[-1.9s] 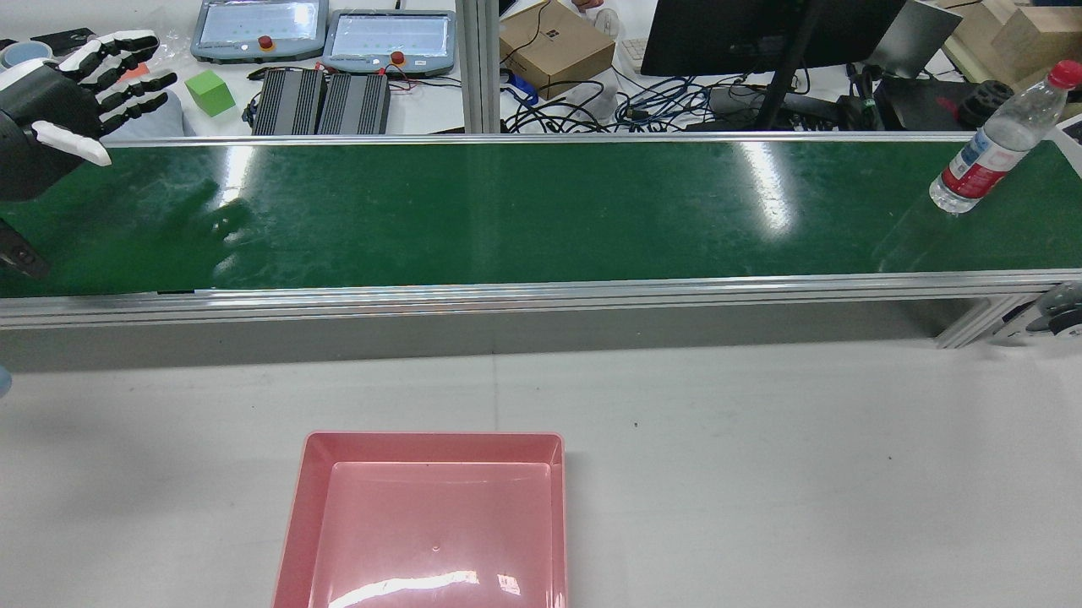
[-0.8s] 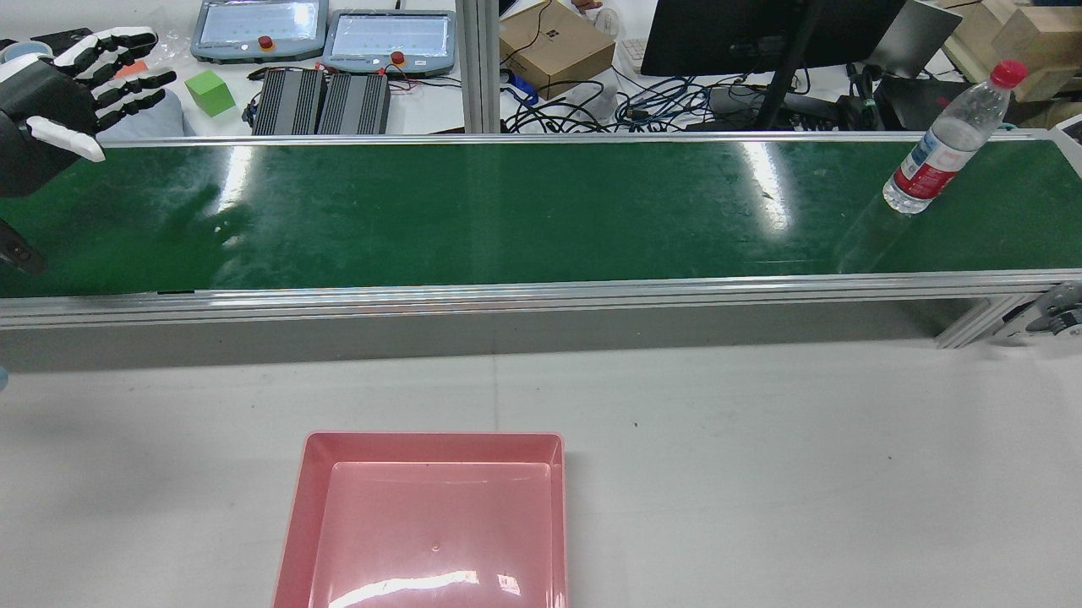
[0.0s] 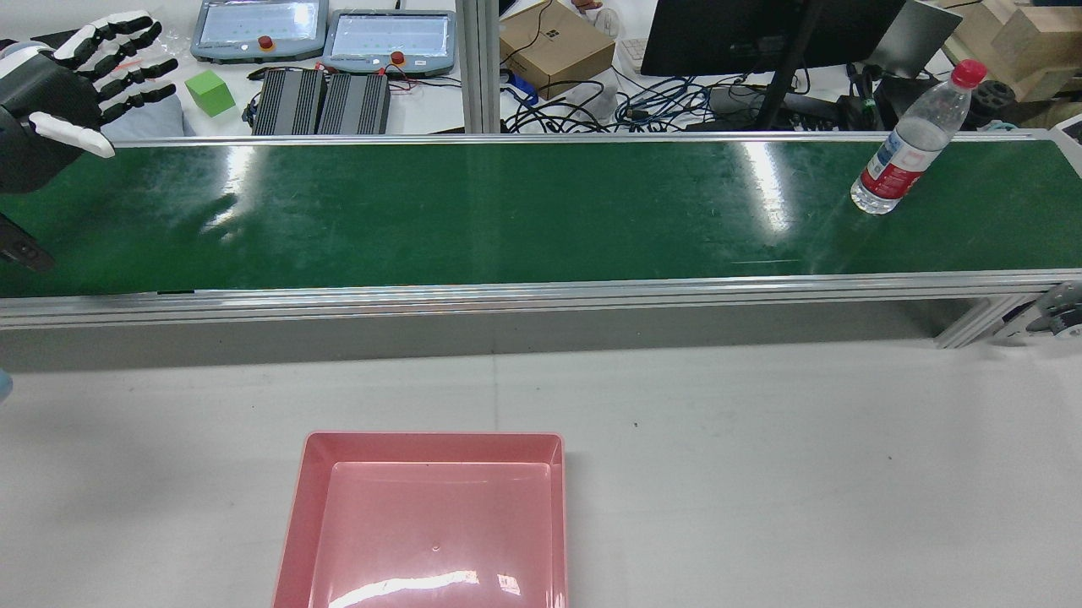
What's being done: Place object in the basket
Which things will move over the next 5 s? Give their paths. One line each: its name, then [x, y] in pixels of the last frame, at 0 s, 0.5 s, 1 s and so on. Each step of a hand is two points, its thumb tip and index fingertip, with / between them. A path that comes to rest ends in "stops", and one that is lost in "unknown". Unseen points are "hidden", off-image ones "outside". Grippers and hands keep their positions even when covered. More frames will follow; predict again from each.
clear plastic bottle with red cap and label: [915, 140] [891, 140] [867, 140] [842, 140] [818, 140] [793, 140] [767, 139] [742, 139] [716, 139] [690, 139] [663, 139]
black and white robot hand: [113, 154]/[151, 19] [125, 162]/[157, 29] [127, 162]/[160, 34] stops

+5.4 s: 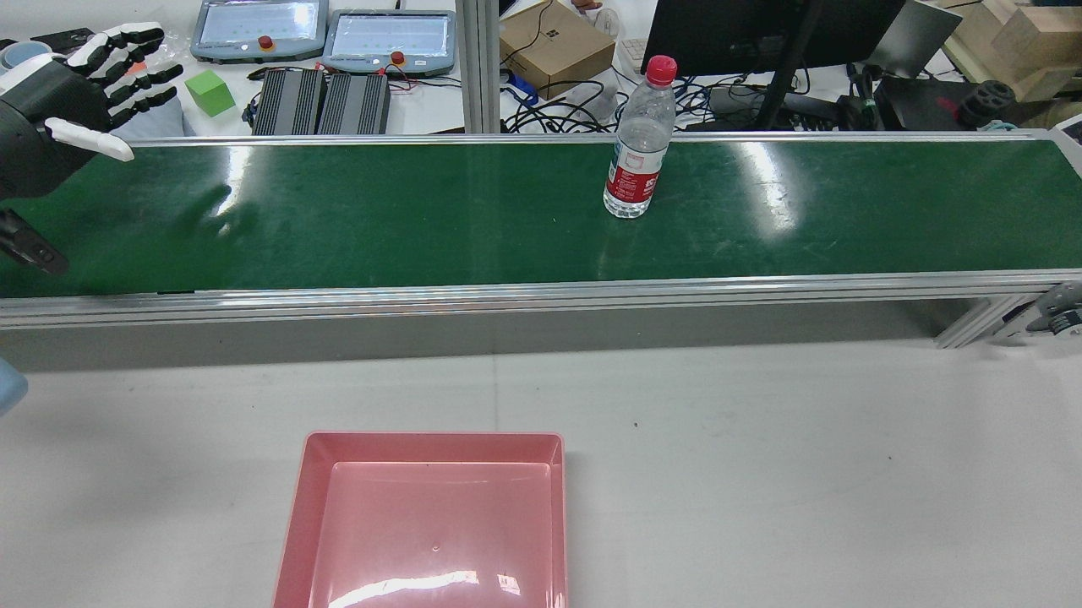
clear plastic bottle with red cap and label: [641, 139] [614, 139] [588, 139] [562, 140] [534, 140] [508, 140] [481, 140] [453, 140] [424, 140] [396, 140] [367, 140]
black and white robot hand: [132, 159]/[162, 32] [133, 164]/[159, 40] [129, 165]/[159, 41] [141, 154]/[170, 30] [177, 137]/[201, 15] [238, 169]/[257, 45] [245, 171]/[257, 41] [264, 176]/[276, 46] [283, 182]/[295, 53] [303, 187]/[315, 59] [322, 181]/[329, 56]

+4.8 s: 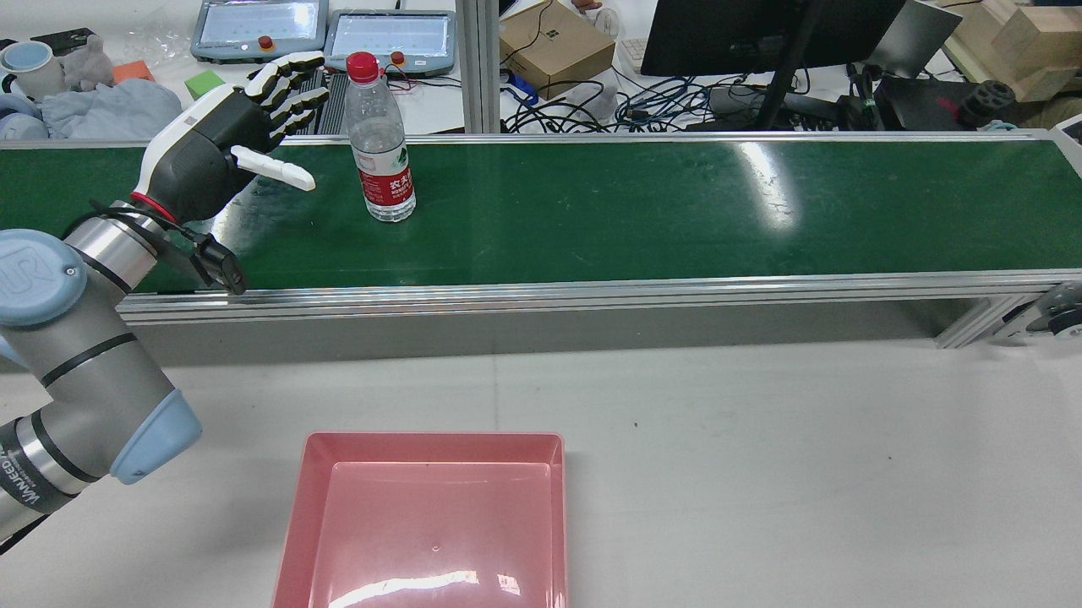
clear plastic bottle with red cap and label: [379, 140] [352, 140] [323, 139] [321, 136] [325, 129] [358, 128] [406, 204] [438, 285] [404, 330] [367, 398] [409, 548]
black and white robot hand: [313, 186]/[323, 57] [335, 176]/[336, 54] [348, 169]/[360, 54] [346, 189]/[358, 70] [350, 202]/[365, 78] [379, 214]/[406, 74] [418, 311]/[462, 144] [445, 399]/[498, 208] [410, 424]/[473, 232] [336, 399]/[432, 248] [335, 475]/[461, 223]

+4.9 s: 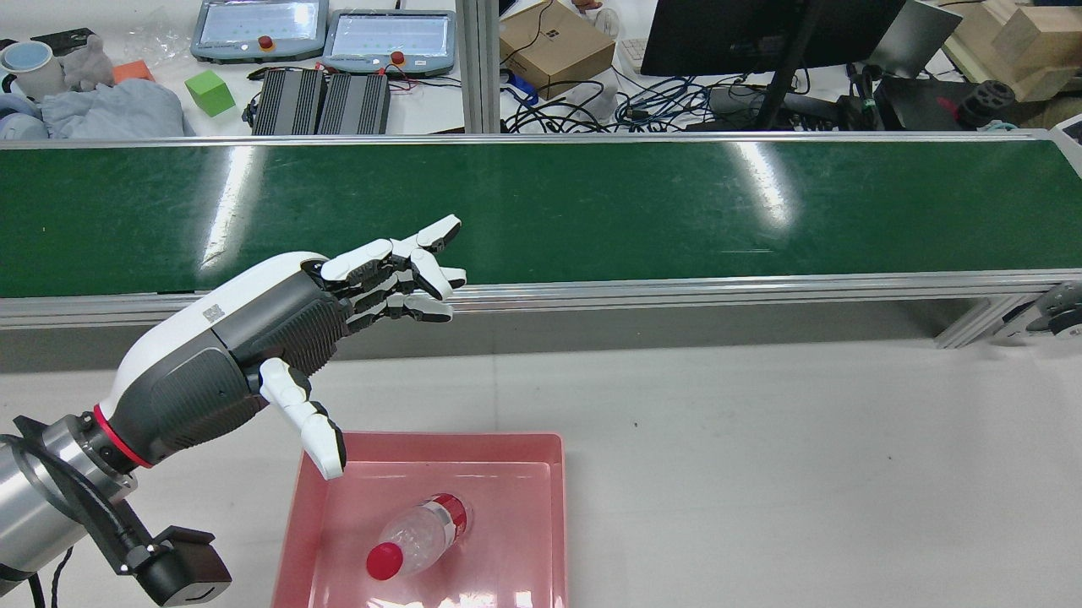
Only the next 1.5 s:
clear plastic bottle with red cap and label: [421, 535] [389, 564] stops

